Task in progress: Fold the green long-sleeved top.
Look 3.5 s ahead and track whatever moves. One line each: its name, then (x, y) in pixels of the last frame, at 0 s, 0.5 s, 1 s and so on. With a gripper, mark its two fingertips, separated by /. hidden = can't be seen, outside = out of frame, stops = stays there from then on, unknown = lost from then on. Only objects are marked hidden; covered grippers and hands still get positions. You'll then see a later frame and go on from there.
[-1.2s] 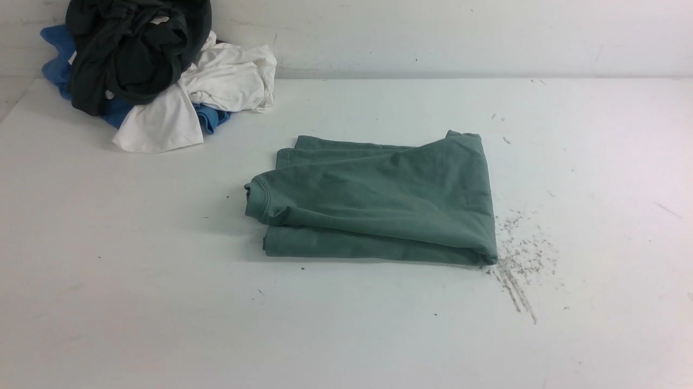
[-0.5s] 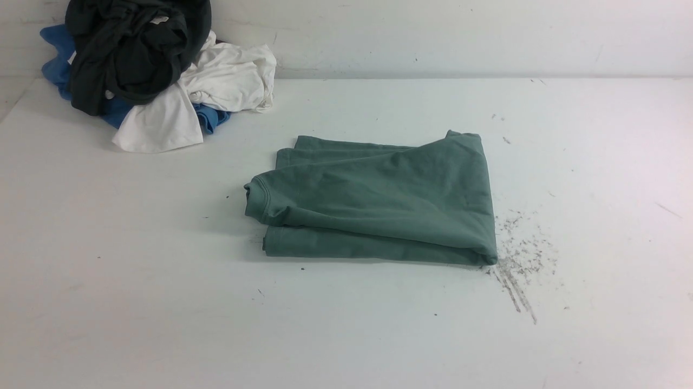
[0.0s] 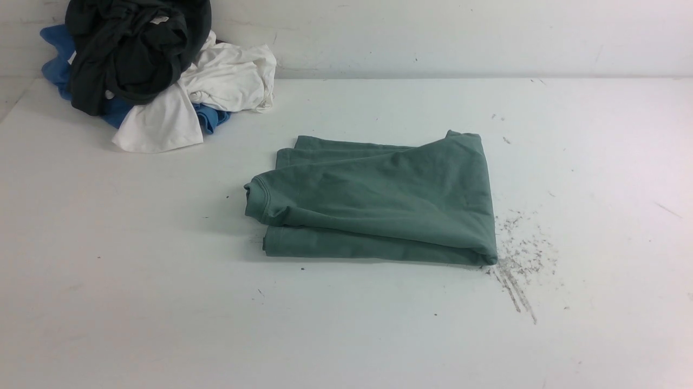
robot's left gripper: outside outside (2, 364)/(2, 364) (17, 388)/(17, 388) stops

